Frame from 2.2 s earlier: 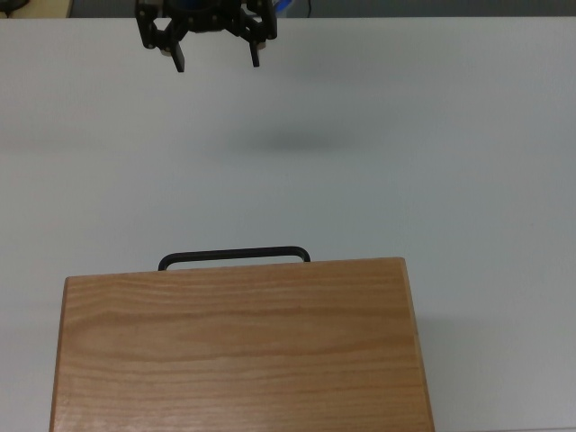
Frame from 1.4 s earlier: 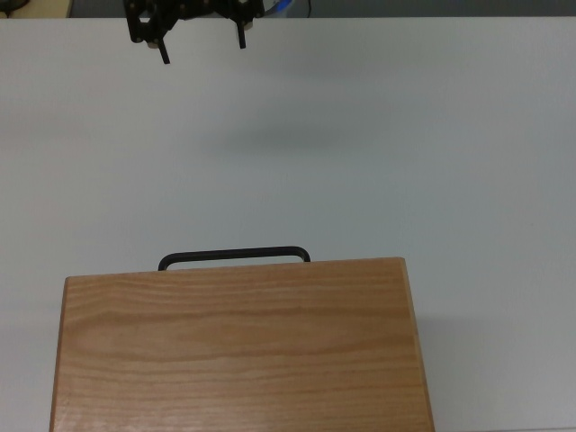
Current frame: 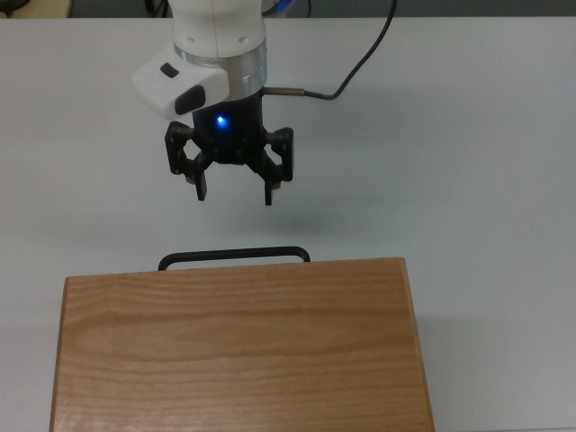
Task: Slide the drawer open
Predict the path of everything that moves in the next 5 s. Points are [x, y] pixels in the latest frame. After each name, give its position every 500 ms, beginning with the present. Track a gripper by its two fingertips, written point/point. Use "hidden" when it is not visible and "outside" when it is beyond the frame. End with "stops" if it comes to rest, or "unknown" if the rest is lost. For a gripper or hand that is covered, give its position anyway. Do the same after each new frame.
wooden drawer with black handle: [239, 344] [239, 344] [239, 344] [239, 344] [239, 344] [239, 344] [239, 338] [239, 273] [237, 221] [236, 208] [236, 209]
gripper: [200, 193]/[262, 197] [221, 203]/[273, 226] [231, 218]/[265, 247] [226, 246]/[240, 268] [232, 249]/[236, 268] [234, 255]/[237, 270] [237, 256]/[239, 263] [239, 195]/[240, 203] [242, 144]/[244, 151] [245, 134]/[249, 145] [237, 98]/[253, 131]

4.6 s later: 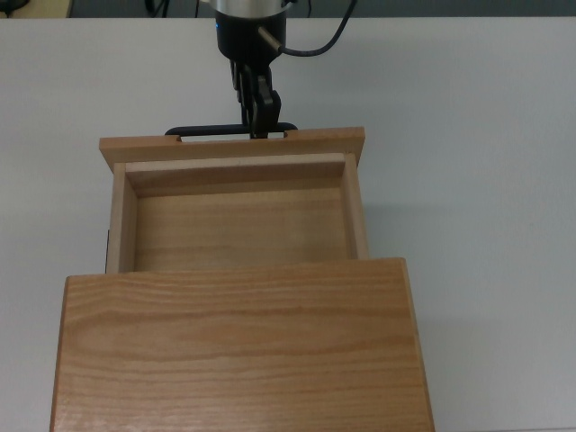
gripper: [247, 131]/[253, 146] [233, 86]/[253, 125] [215, 67]/[271, 94] [199, 52]/[269, 55] [194, 54]/[264, 50] [193, 57]/[263, 53] [195, 56]/[264, 52] [196, 56]/[266, 52] stops

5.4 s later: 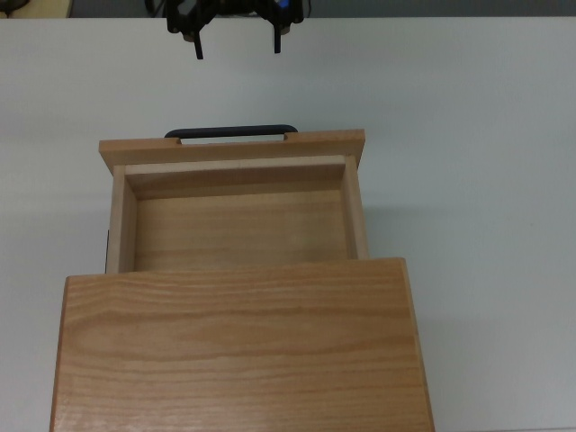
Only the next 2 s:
gripper: [199, 54]/[269, 49] [199, 53]/[269, 49] [198, 48]/[268, 44] [197, 28]/[269, 24] [198, 28]/[270, 25]

